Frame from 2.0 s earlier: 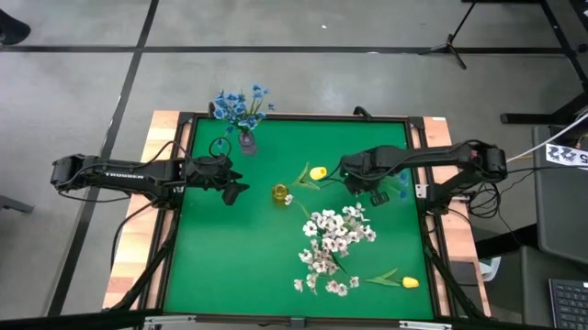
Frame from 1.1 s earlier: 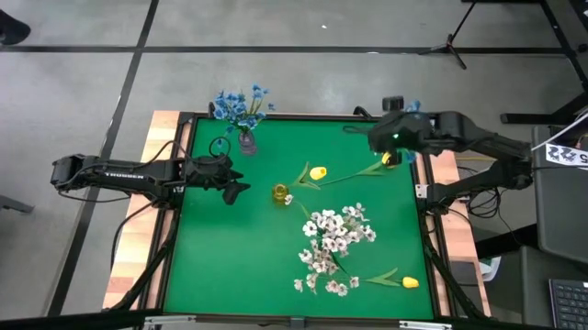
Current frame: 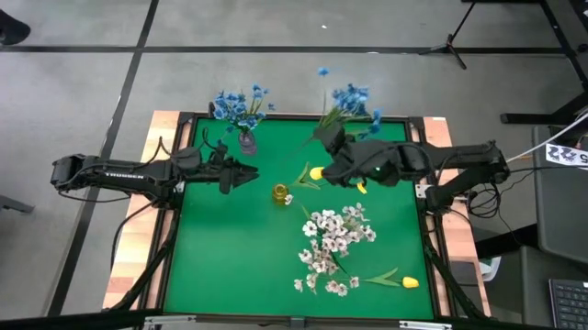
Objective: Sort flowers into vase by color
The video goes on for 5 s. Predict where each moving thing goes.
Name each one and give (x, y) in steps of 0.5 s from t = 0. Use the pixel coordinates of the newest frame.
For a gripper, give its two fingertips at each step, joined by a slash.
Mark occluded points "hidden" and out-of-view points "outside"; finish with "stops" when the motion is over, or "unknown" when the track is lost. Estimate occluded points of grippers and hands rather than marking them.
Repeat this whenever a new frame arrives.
blue flower bunch: (345, 112) (317, 126) (296, 138) (288, 144) (286, 147) (286, 148) (286, 148) (288, 145) (272, 131) (251, 122) (243, 118)
robot's left gripper: (259, 170)/(259, 176) (255, 163)/(247, 169) (254, 164)/(244, 172) (263, 169)/(254, 177) (270, 172)/(260, 181) (275, 178)/(266, 187) (272, 180)/(269, 184) (273, 178)/(272, 178) (271, 160)/(271, 160) (257, 158)/(258, 158) (243, 156)/(243, 156)
robot's right gripper: (316, 131)/(316, 130) (297, 146)/(296, 146) (275, 159)/(274, 159) (268, 163)/(268, 163) (269, 166)/(268, 165) (268, 167)/(268, 166) (268, 167)/(267, 167) (268, 166)/(267, 166) (278, 158)/(271, 154) (295, 160)/(289, 157) (319, 161)/(318, 155)

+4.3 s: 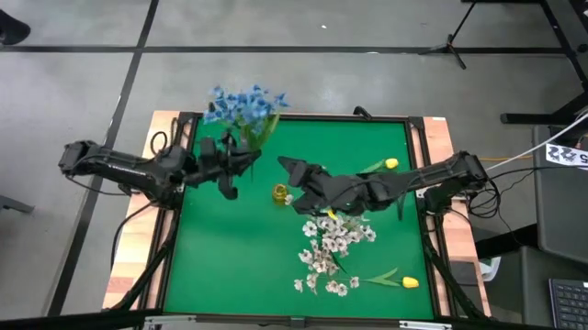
blue flower bunch: (254, 124) (246, 119) (238, 115) (230, 111) (230, 110) (231, 108) (223, 109) (179, 120) (180, 140) (181, 161) (191, 167)
robot's left gripper: (262, 152)/(262, 153) (252, 163)/(252, 163) (244, 145)/(244, 145) (239, 124)/(240, 124) (243, 118)/(244, 118) (239, 111)/(239, 112) (242, 117)/(243, 118) (217, 136)/(217, 137) (215, 158)/(215, 159) (223, 165)/(223, 165) (245, 163)/(245, 164)
robot's right gripper: (287, 159)/(279, 157) (312, 159)/(310, 153) (325, 165)/(324, 160) (336, 173)/(335, 168) (337, 173)/(336, 168) (336, 174)/(336, 168) (336, 175)/(336, 168) (321, 190)/(322, 179) (298, 201)/(298, 186) (276, 177)/(277, 158) (265, 182)/(266, 163)

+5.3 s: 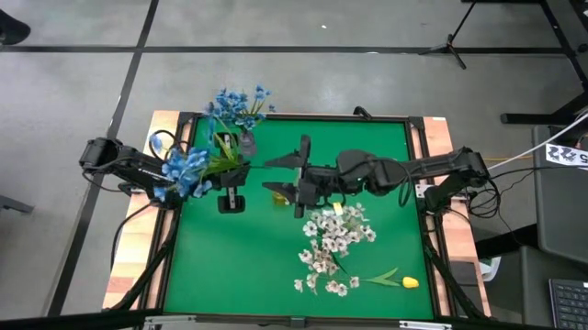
blue flower bunch: (200, 166) (203, 171) (206, 173) (209, 173) (223, 176) (234, 178) (235, 176) (237, 174) (236, 170) (232, 164) (228, 159)
robot's left gripper: (248, 164)/(248, 165) (249, 170)/(249, 171) (252, 174)/(252, 175) (254, 176)/(254, 177) (262, 169)/(262, 175) (268, 163)/(268, 172) (275, 162)/(275, 171) (277, 161)/(278, 169) (278, 163)/(279, 166) (280, 167)/(280, 167) (271, 156)/(271, 156)
robot's right gripper: (263, 183)/(263, 163) (257, 180)/(258, 160) (256, 177)/(257, 162) (256, 174)/(256, 169) (259, 169)/(259, 168) (268, 163)/(268, 163) (273, 164)/(273, 164) (281, 160)/(281, 160) (281, 162)/(281, 162) (281, 166)/(281, 163) (295, 165)/(295, 157)

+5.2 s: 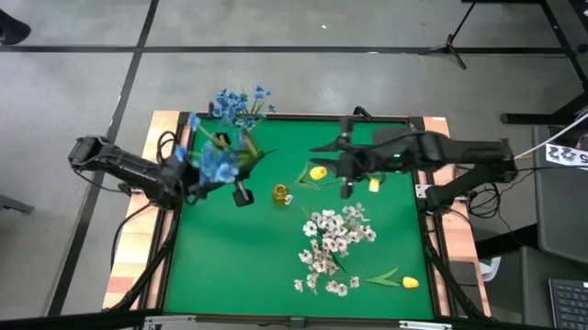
blue flower bunch: (226, 157) (217, 140) (213, 128) (213, 121) (214, 117) (217, 117) (221, 119) (225, 122) stops
robot's left gripper: (264, 155)/(264, 155) (242, 138)/(242, 138) (236, 134)/(236, 134) (233, 128)/(233, 128) (235, 126)/(235, 126) (235, 126)/(235, 126) (238, 131)/(238, 131) (240, 138)/(240, 138) (239, 138)/(240, 138) (237, 135)/(243, 139) (235, 134)/(246, 142)
robot's right gripper: (309, 161)/(309, 152) (329, 168)/(329, 160) (334, 177)/(334, 169) (335, 178)/(335, 170) (342, 174)/(342, 166) stops

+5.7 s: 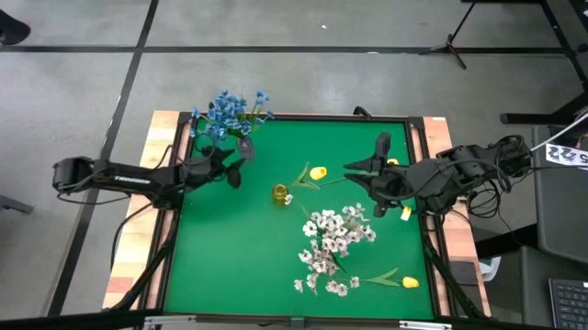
yellow tulip: (364, 172) (364, 172) (364, 172) (364, 172) (364, 172) (364, 172) (364, 162) (366, 139) (365, 104) (325, 126) (302, 144)
robot's left gripper: (236, 148)/(245, 157) (249, 183)/(252, 193) (252, 190)/(252, 202) (252, 191)/(252, 202) (252, 190)/(252, 201) (252, 190)/(252, 201) (252, 190)/(252, 200) (252, 189)/(252, 198) (252, 187)/(251, 196) (246, 177)/(239, 183) (244, 183)/(235, 190)
robot's right gripper: (344, 175)/(344, 167) (367, 166)/(368, 159) (365, 167)/(365, 161) (362, 167)/(360, 161) (356, 172)/(355, 167) (360, 175)/(359, 172) (363, 170)/(362, 169) (363, 139)/(363, 139) (362, 98)/(362, 98) (319, 132)/(319, 132) (270, 173)/(270, 173)

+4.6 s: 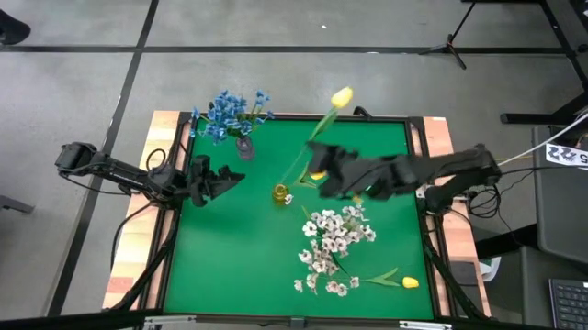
yellow tulip: (319, 130) (299, 146) (279, 162) (268, 172) (270, 172) (271, 171) (266, 163) (263, 149) (266, 150) (272, 153) (274, 148)
robot's left gripper: (246, 177)/(238, 183) (245, 183)/(236, 191) (255, 191)/(246, 201) (268, 198)/(260, 210) (269, 199)/(264, 207) (267, 200)/(267, 201) (268, 194)/(268, 194) (266, 168)/(266, 168) (269, 168)/(269, 168) (280, 169)/(280, 169) (282, 163)/(282, 163)
robot's right gripper: (311, 139)/(311, 139) (267, 176)/(267, 176) (263, 181)/(263, 181) (263, 183)/(263, 183) (265, 183)/(265, 183) (265, 183)/(265, 183) (270, 178)/(263, 180) (300, 180)/(294, 182) (344, 198)/(346, 197) (351, 199)/(353, 196) (350, 200)/(352, 197)

